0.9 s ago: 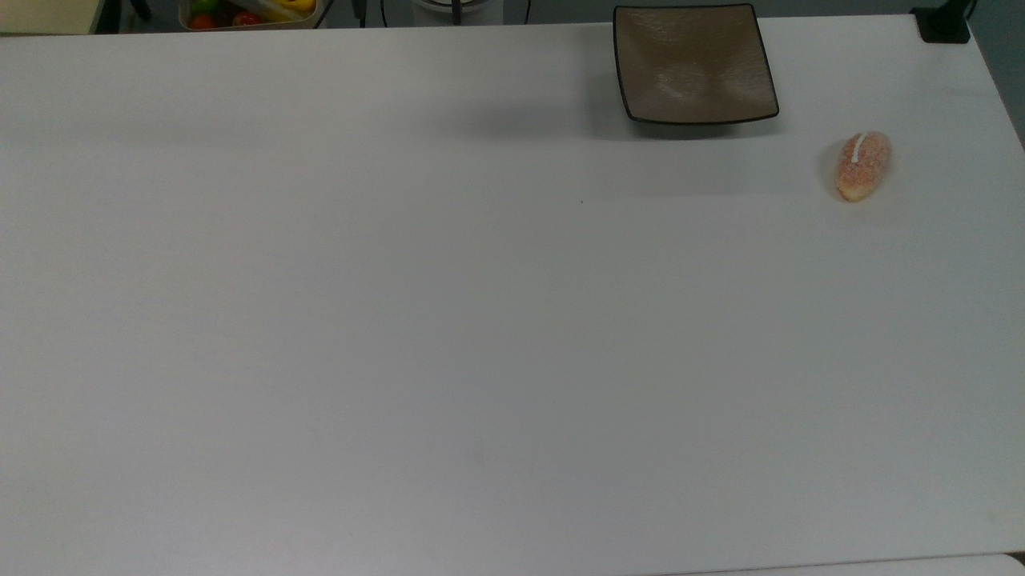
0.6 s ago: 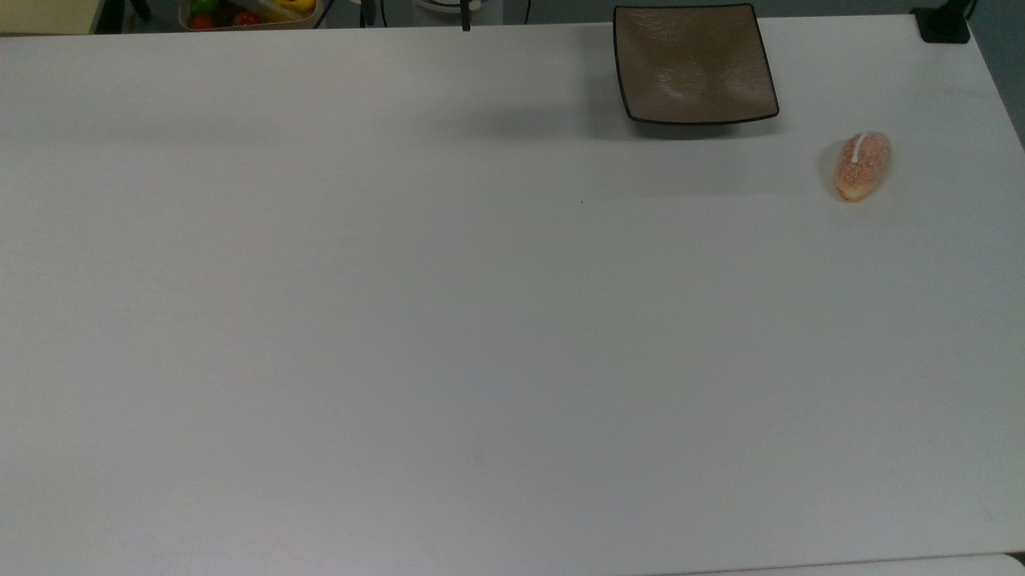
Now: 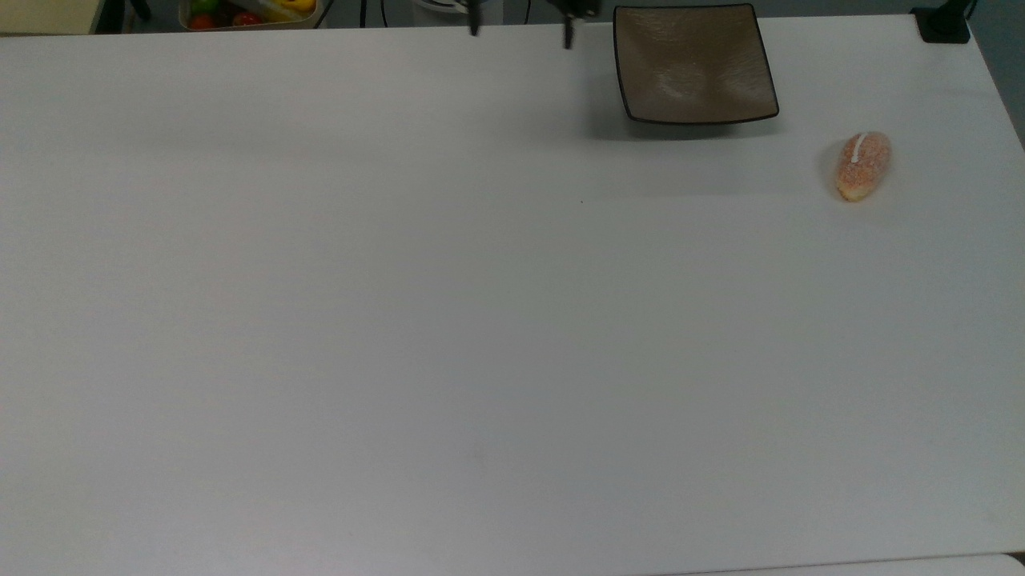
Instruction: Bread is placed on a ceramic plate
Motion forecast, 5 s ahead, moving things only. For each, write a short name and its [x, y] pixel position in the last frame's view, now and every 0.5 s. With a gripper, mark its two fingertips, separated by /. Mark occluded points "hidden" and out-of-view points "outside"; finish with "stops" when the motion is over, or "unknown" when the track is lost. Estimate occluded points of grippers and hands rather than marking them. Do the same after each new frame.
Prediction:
bread roll: [862, 166] [862, 166] [862, 166] [862, 166] [862, 166] [863, 167] [870, 167] [888, 163] [864, 115] [751, 86] [712, 78]
gripper: [488, 31]/[572, 44] [665, 68]/[751, 76] [802, 82]/[885, 86] [844, 104]/[919, 109] [850, 124]/[922, 130] [838, 143]/[907, 150] [848, 154]/[900, 158] [871, 157]/[898, 158] [854, 102]/[884, 103] [741, 71]/[768, 73] [694, 68]/[721, 73]

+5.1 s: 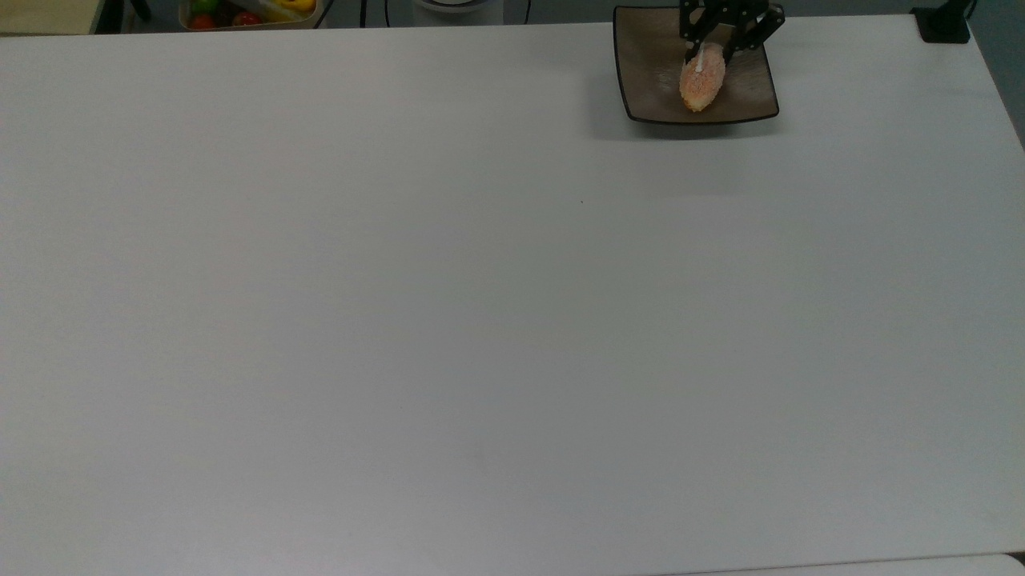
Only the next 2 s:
bread roll: [703, 77] [681, 72] stops
gripper: [692, 63]/[722, 68] [689, 51]/[751, 61] [636, 47]/[706, 49] [480, 51]/[562, 54] [414, 45]/[499, 53]

